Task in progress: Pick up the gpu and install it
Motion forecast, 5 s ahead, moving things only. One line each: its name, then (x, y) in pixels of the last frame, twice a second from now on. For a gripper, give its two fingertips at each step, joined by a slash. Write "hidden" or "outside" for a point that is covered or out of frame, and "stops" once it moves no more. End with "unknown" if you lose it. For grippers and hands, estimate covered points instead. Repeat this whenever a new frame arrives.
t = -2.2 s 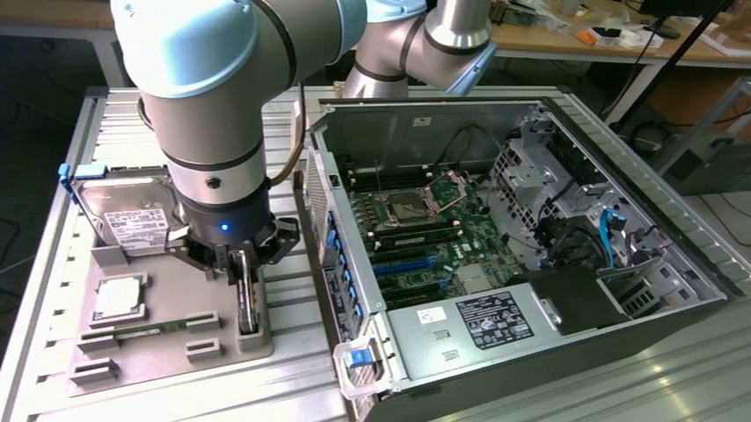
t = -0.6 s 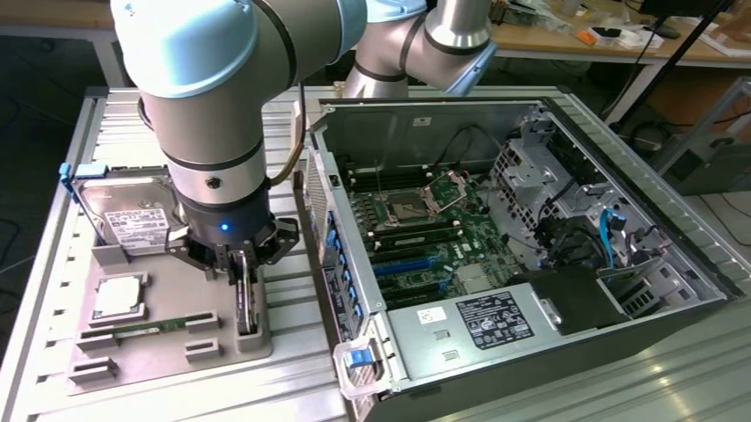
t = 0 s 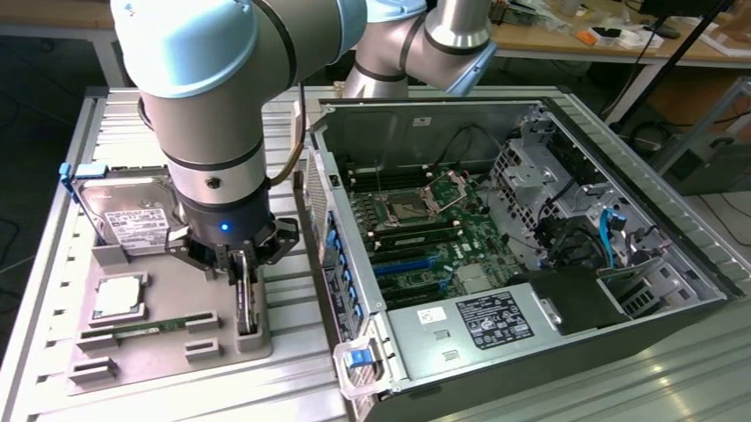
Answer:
graphics card: (245, 293) (245, 293) (245, 293) (245, 293) (245, 291) (244, 289) (243, 285) (243, 281) (242, 275) (241, 270) (241, 266)
gripper: (252, 276)/(237, 277) (252, 276)/(237, 277) (252, 276)/(237, 277) (252, 276)/(237, 277) (252, 274)/(237, 276) (251, 272)/(236, 273) (251, 269)/(236, 271) (251, 265)/(235, 267) (249, 255)/(234, 256) (249, 250)/(233, 252) (249, 248)/(232, 250)

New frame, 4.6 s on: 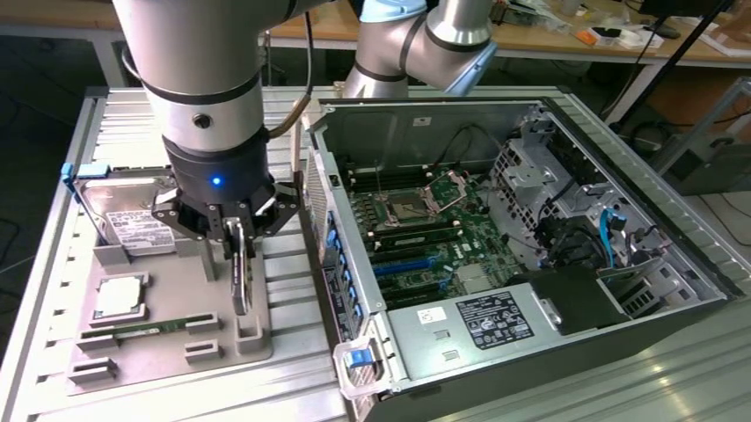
graphics card: (241, 268) (241, 265) (240, 263) (239, 260) (239, 258) (239, 255) (238, 253) (238, 250) (238, 247) (237, 244) (237, 240)
gripper: (249, 250)/(233, 252) (249, 248)/(232, 249) (248, 245)/(232, 247) (248, 243)/(231, 244) (248, 240)/(231, 242) (247, 238)/(231, 239) (247, 236)/(230, 237) (247, 234)/(230, 235) (246, 230)/(229, 231) stops

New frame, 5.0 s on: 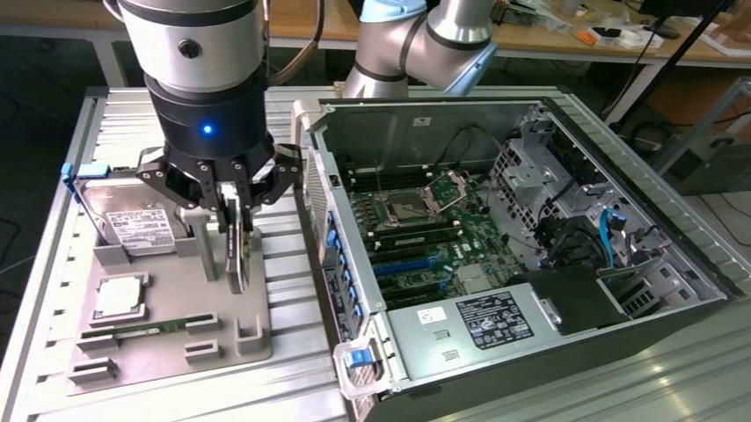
graphics card: (237, 240) (236, 237) (236, 234) (236, 232) (235, 229) (235, 226) (235, 223) (234, 221) (233, 218) (233, 212) (232, 208)
gripper: (246, 224)/(228, 226) (245, 221)/(228, 223) (245, 219)/(227, 220) (245, 215)/(227, 216) (244, 213)/(226, 214) (244, 211)/(226, 212) (244, 208)/(225, 209) (244, 206)/(225, 207) (243, 203)/(225, 205) (243, 199)/(224, 200) (242, 195)/(223, 196)

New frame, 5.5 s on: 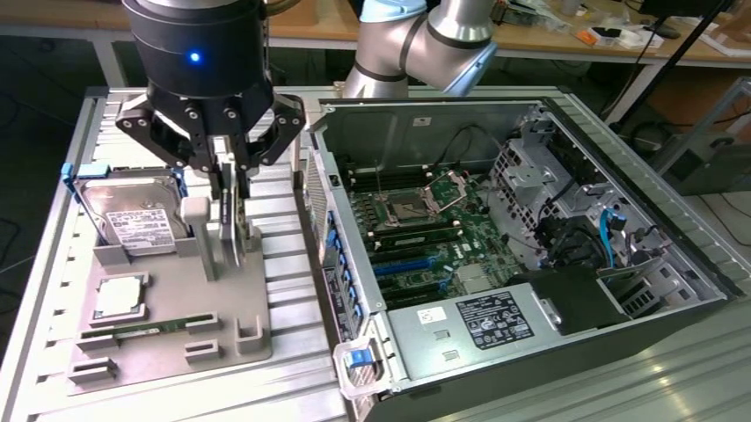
graphics card: (231, 204) (231, 200) (230, 196) (230, 192) (230, 189) (229, 186) (229, 184) (232, 183) (236, 183) (241, 182) (247, 182)
gripper: (242, 191)/(222, 192) (241, 187)/(222, 188) (241, 184)/(221, 185) (241, 181)/(221, 182) (240, 178)/(220, 179) (240, 174)/(219, 175) (240, 173)/(219, 174) (240, 172)/(220, 173) (245, 172)/(225, 173) (250, 172)/(230, 173) (257, 171)/(237, 172)

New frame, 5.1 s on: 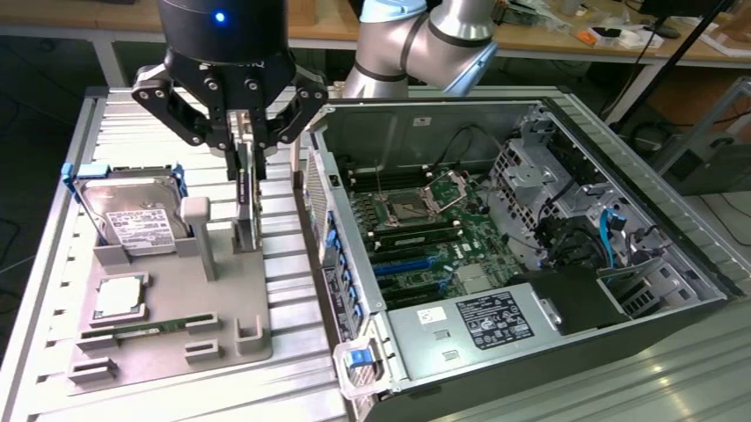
graphics card: (248, 182) (253, 181) (259, 180) (265, 179) (273, 179) (281, 178) (288, 177) (296, 177) (303, 176) (311, 176) (318, 175)
gripper: (258, 171)/(238, 172) (264, 171)/(244, 172) (269, 170)/(250, 171) (275, 170)/(255, 171) (282, 170)/(263, 170) (288, 169)/(269, 170) (296, 168)/(277, 169) (303, 168)/(284, 169) (311, 167)/(293, 168) (318, 167)/(300, 168) (324, 166)/(306, 167)

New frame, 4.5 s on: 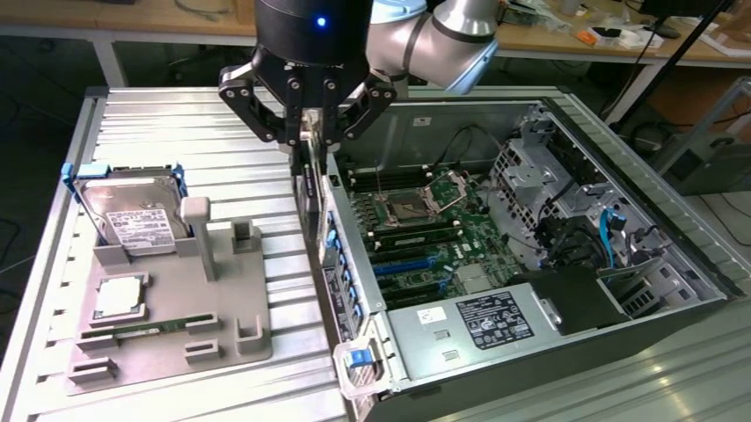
graphics card: (311, 176) (318, 175) (326, 174) (333, 173) (340, 173) (346, 173) (354, 172) (361, 171) (369, 171) (377, 171) (386, 169)
gripper: (318, 167)/(300, 168) (324, 166)/(306, 167) (332, 166)/(314, 166) (337, 165)/(320, 166) (344, 165)/(326, 165) (350, 164)/(332, 165) (357, 164)/(339, 164) (364, 163)/(347, 164) (370, 163)/(354, 163) (377, 162)/(360, 163) (386, 162)/(369, 162)

